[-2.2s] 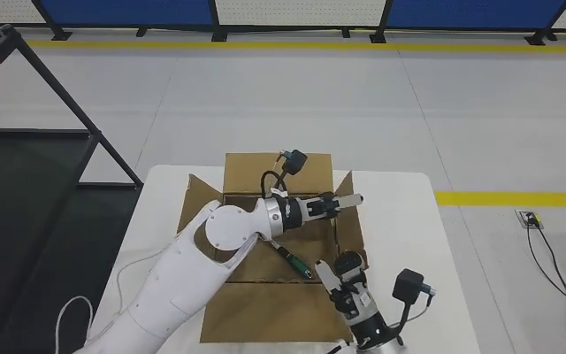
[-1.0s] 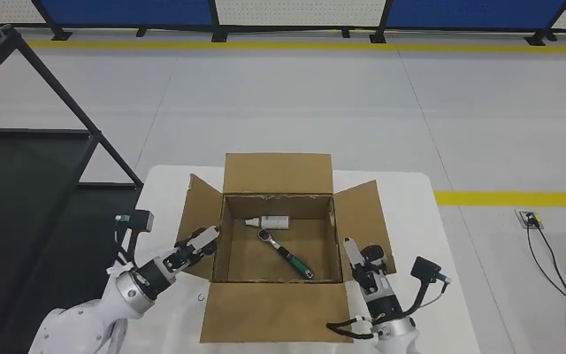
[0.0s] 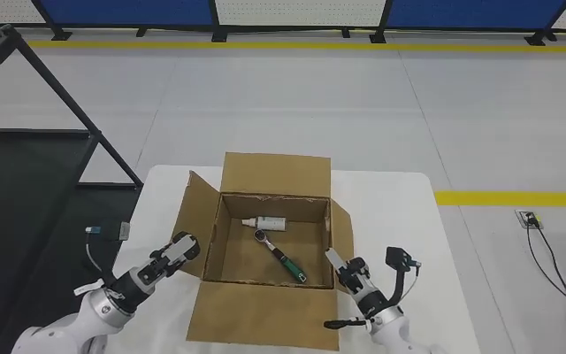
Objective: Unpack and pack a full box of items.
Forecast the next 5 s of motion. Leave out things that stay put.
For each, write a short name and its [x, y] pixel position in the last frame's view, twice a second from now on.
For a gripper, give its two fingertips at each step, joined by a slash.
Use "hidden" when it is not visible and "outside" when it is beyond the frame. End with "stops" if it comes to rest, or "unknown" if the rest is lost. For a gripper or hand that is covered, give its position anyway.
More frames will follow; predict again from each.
robot's left gripper: [193, 238]/[190, 239] [186, 237]/[179, 243] [129, 241]/[88, 252] [117, 244]/[68, 256] [84, 240]/[13, 250] [64, 248]/outside [88, 246]/[16, 255] [97, 245]/[27, 251] [93, 243]/[23, 250] [89, 245]/[18, 251] [86, 245]/[13, 253]
robot's right gripper: [326, 250]/[352, 263] [326, 242]/[351, 248] [236, 255]/[288, 235] [227, 258]/[280, 236] [219, 239]/[273, 209] [245, 258]/[290, 231] [247, 259]/[292, 234] [257, 258]/[295, 226] [265, 254]/[284, 237] [267, 256]/[284, 242] [273, 254]/[276, 251]

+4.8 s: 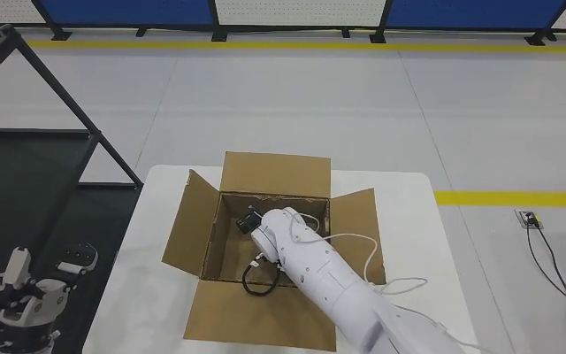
green-handled ratchet wrench: hidden hidden [279, 242] [278, 243] [277, 245] [277, 230] [349, 213] [413, 227] [432, 248] [431, 251] [427, 255]
robot's left gripper: [87, 245]/[15, 252] [86, 246]/[13, 254] [97, 241]/[29, 247] [104, 237]/[39, 240] [105, 234]/[41, 235] [107, 233]/[45, 234] [118, 231]/[60, 229] [129, 229]/[75, 227] [125, 232]/[69, 231] [135, 233]/[81, 230] [128, 236]/[71, 234]
robot's right gripper: [268, 257]/[281, 246] [272, 249]/[274, 247] [265, 235]/[268, 233] [261, 231]/[264, 229] [267, 234]/[270, 232] [262, 213]/[265, 211] [337, 199]/[341, 198] [413, 215]/[417, 215] [430, 239]/[433, 240] [419, 241]/[422, 242] [416, 240]/[419, 240]

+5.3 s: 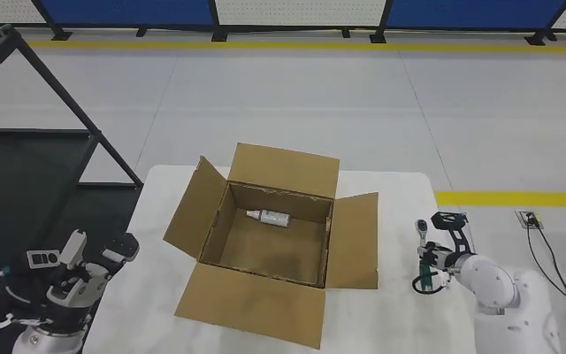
robot's left gripper: [131, 236]/[75, 234] [128, 234]/[70, 232] [128, 234]/[69, 232] [122, 235]/[60, 235] [101, 244]/[29, 248] [90, 249]/[12, 254] [101, 249]/[28, 251] [107, 246]/[38, 248] [103, 248]/[31, 251] stops
robot's right gripper: [421, 249]/[424, 249] [422, 252]/[424, 252] [408, 247]/[445, 250] [383, 230]/[440, 209] [295, 245]/[339, 194] [257, 238]/[288, 191] [258, 240]/[287, 195] [260, 248]/[280, 202] [263, 252]/[281, 207] stops

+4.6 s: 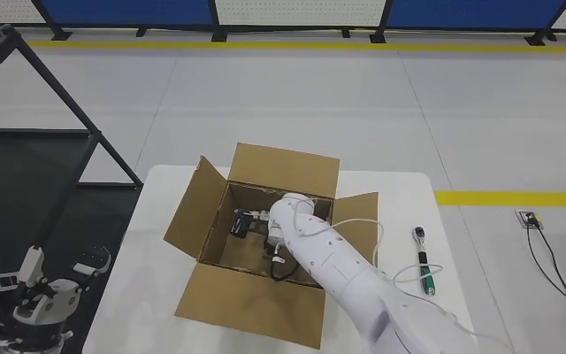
small white bottle: [269, 218] [268, 220] [268, 222] [267, 224] [264, 226] [263, 225] [262, 227] [260, 226] [253, 218] [246, 210] [245, 207]
robot's left gripper: [102, 248]/[29, 251] [100, 248]/[26, 252] [100, 248]/[27, 251] [100, 246]/[27, 249] [100, 244]/[28, 246] [101, 244]/[29, 245] [101, 244]/[29, 246] [109, 242]/[40, 242] [120, 239]/[56, 238] stops
robot's right gripper: [265, 260]/[280, 215] [264, 256]/[280, 212] [266, 264]/[280, 219] [266, 256]/[277, 223] [259, 247]/[275, 222] [263, 241]/[278, 224] [268, 240]/[277, 230] [267, 239]/[274, 230] [260, 231]/[267, 223] [252, 224]/[260, 215] [248, 221]/[256, 212]

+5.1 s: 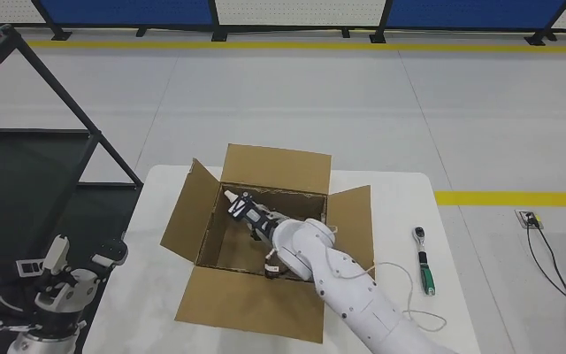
small white bottle: [245, 207] [256, 204] [297, 202] [338, 200] [367, 207] [378, 228] [389, 248] [394, 261] [392, 263] stops
robot's left gripper: [120, 240]/[56, 239] [121, 239]/[58, 237] [117, 243]/[53, 241] [129, 240]/[69, 236] [140, 239]/[85, 233] [148, 238]/[96, 232] [145, 240]/[93, 235] [143, 239]/[89, 234] [140, 239]/[86, 234] [139, 240]/[83, 236] [126, 243]/[70, 238]
robot's right gripper: [250, 222]/[258, 212] [262, 220]/[271, 211] [257, 219]/[267, 210] [289, 220]/[301, 211] [390, 225]/[402, 220] [400, 260]/[409, 260] [397, 261]/[406, 261] [387, 275]/[397, 277] [386, 273]/[401, 277] [385, 272]/[405, 277] [385, 267]/[411, 273]

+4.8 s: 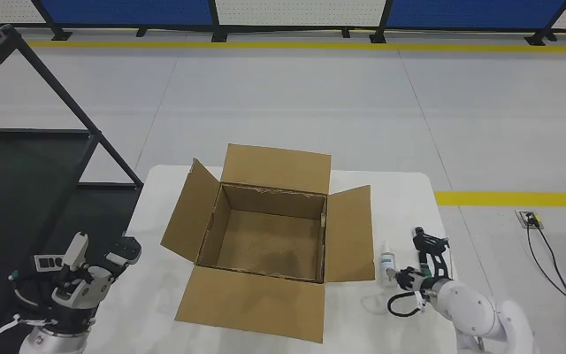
small white bottle: [388, 265] [388, 265] [388, 265] [388, 265] [388, 265] [388, 265] [388, 265] [388, 265] [388, 264] [387, 264] [402, 254]
robot's left gripper: [133, 240]/[77, 236] [135, 257]/[93, 247] [170, 259]/[150, 234] [193, 258]/[177, 232] [199, 261]/[183, 236] [165, 257]/[139, 236] [128, 245]/[78, 237] [130, 246]/[77, 239] [127, 247]/[71, 238] stops
robot's right gripper: [385, 270]/[407, 275] [391, 265]/[414, 270] [403, 269]/[424, 274] [408, 273]/[431, 278] [400, 275]/[430, 279] [394, 281]/[429, 279] [372, 286]/[418, 273] [368, 287]/[414, 274] [364, 273]/[410, 266] [370, 270]/[402, 266] [388, 259]/[399, 259]

